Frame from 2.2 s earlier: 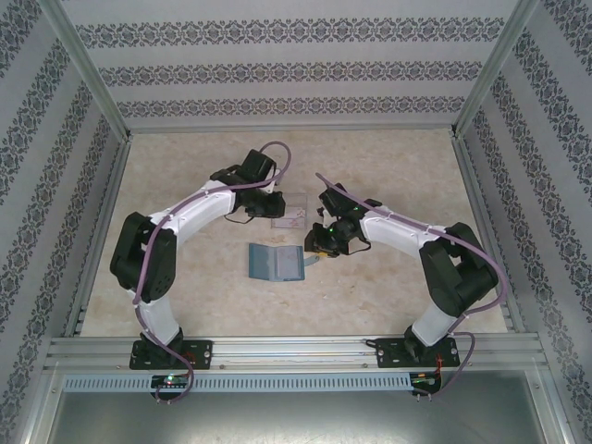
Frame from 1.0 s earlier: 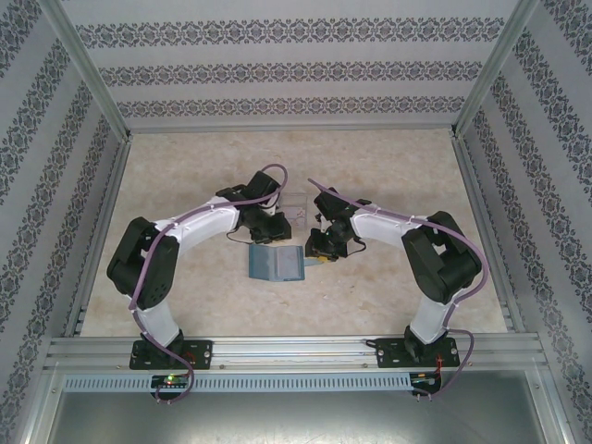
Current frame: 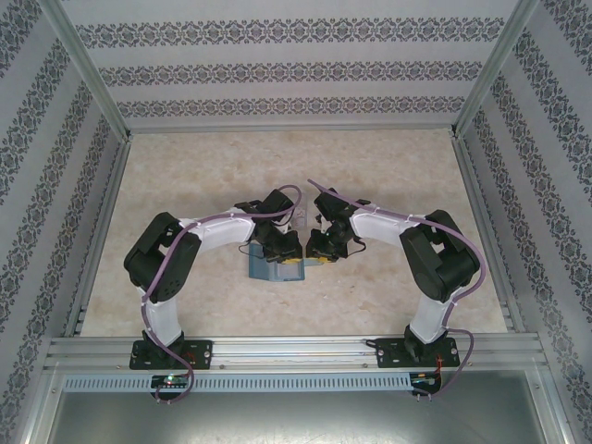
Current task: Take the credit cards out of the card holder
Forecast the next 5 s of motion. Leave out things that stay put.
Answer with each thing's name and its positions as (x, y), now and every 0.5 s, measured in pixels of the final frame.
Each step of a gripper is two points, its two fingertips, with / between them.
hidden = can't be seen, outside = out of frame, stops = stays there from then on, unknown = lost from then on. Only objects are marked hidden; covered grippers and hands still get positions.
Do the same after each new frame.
robot's left gripper: (297, 260)/(300, 260) (294, 262)/(298, 261) (286, 263)/(293, 263) (275, 261)/(286, 261) (264, 259)/(277, 260) (267, 257)/(268, 257) (263, 259)/(265, 259) (249, 264)/(255, 266) (243, 256)/(249, 257) (265, 254)/(269, 254) (277, 258)/(281, 258)

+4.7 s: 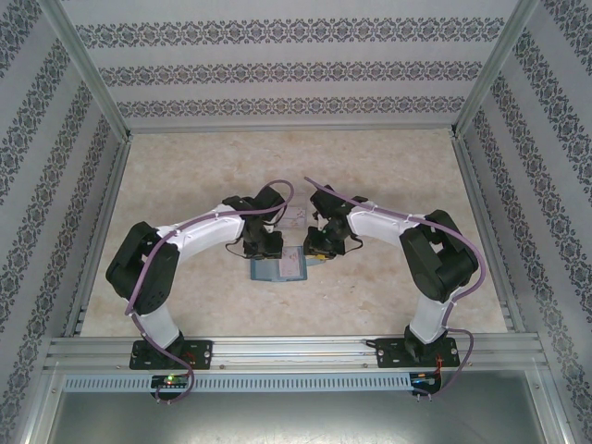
robot's right gripper: (308, 255)/(316, 257) (301, 254)/(311, 256) (299, 258)/(310, 259) (300, 258)/(311, 259) (301, 258)/(311, 259) (302, 258)/(312, 259) (303, 258)/(312, 258) (301, 253)/(308, 253) (292, 256)/(298, 257) stops

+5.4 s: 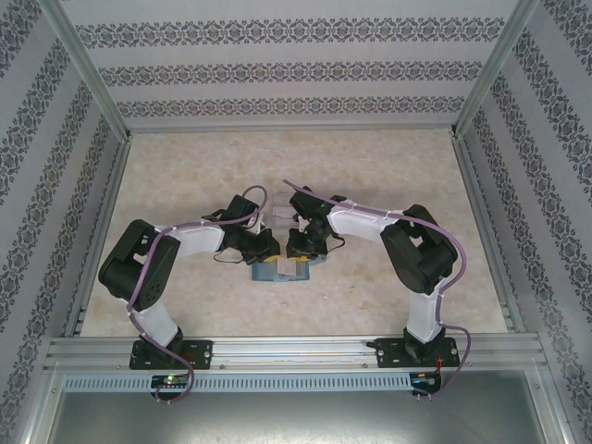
pink credit card: (287, 261) (281, 261) (275, 262) (269, 261) (265, 256) (263, 248) (266, 235) (269, 223) (276, 213) (282, 211) (282, 217)
robot's left gripper: (279, 256)/(280, 255) (272, 256)/(273, 256) (266, 255)/(267, 255) (264, 254)/(265, 254) (263, 247)/(263, 247) (261, 238)/(261, 238) (267, 226)/(267, 226) (273, 216)/(273, 216) (282, 203)/(282, 204) (287, 203)/(287, 203) (286, 213)/(286, 213)
robot's right gripper: (292, 257)/(298, 258) (293, 256)/(299, 257) (293, 256)/(299, 257) (295, 256)/(301, 257) (303, 247)/(310, 248) (313, 244)/(320, 245) (322, 240)/(328, 242) (328, 241)/(335, 243) (332, 238)/(338, 240) (338, 242)/(345, 244) (340, 242)/(347, 244)

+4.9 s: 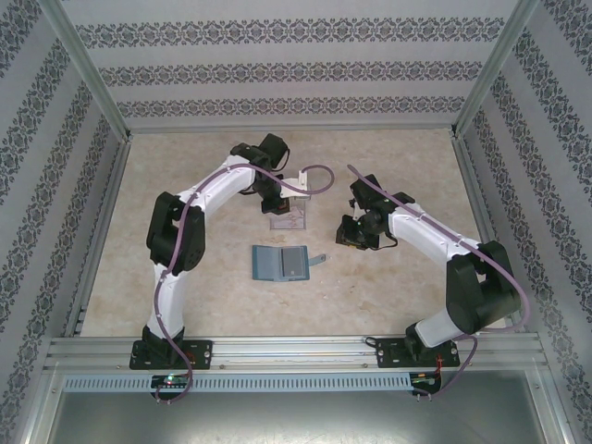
robot's left gripper: (287, 211)/(287, 211) (286, 216)/(286, 219) (282, 211)/(283, 217) (278, 198)/(280, 202) (274, 209)/(277, 211) (277, 222)/(280, 223) (285, 238)/(287, 237) (300, 249)/(301, 249) (302, 259)/(302, 258) (300, 261)/(301, 261) (296, 263)/(298, 262)
robot's right gripper: (340, 242)/(347, 244) (340, 242)/(347, 244) (340, 242)/(347, 244) (329, 245)/(336, 246) (318, 250)/(325, 251) (308, 254)/(315, 255) (308, 257)/(315, 258) stops

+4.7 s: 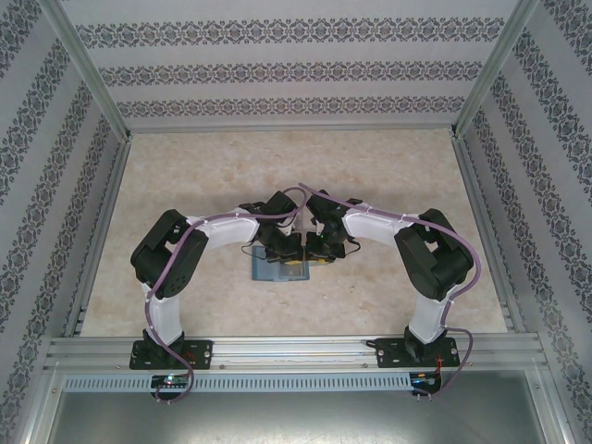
robot's left gripper: (299, 262)/(300, 262) (293, 263)/(296, 262) (280, 260)/(288, 261) (268, 256)/(279, 258) (266, 255)/(277, 258) (264, 255)/(275, 258) (267, 253)/(272, 254) (280, 255)/(281, 255) (267, 252)/(274, 253) (271, 255)/(271, 255) (265, 256)/(265, 256)

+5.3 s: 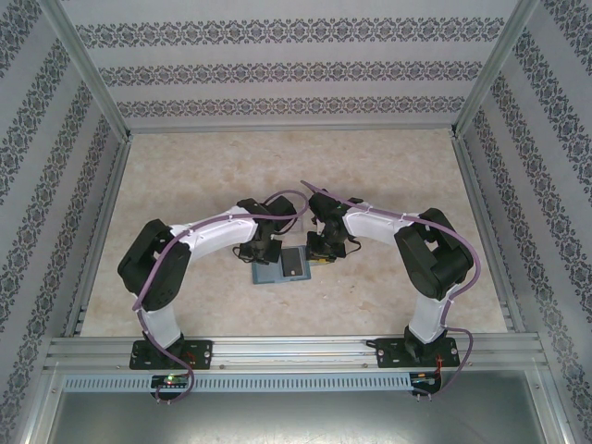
robot's left gripper: (261, 261)/(261, 261) (250, 255)/(254, 256) (274, 257)/(277, 257) (279, 260)/(280, 260) (281, 257)/(282, 257) (282, 257)/(282, 256) (281, 257)/(283, 256) (284, 256)/(285, 255) (285, 258)/(287, 257) (283, 258)/(287, 256) (281, 256)/(285, 254)
robot's right gripper: (312, 260)/(318, 261) (312, 259)/(320, 260) (311, 255)/(318, 256) (302, 254)/(308, 255) (301, 257)/(306, 258) stops

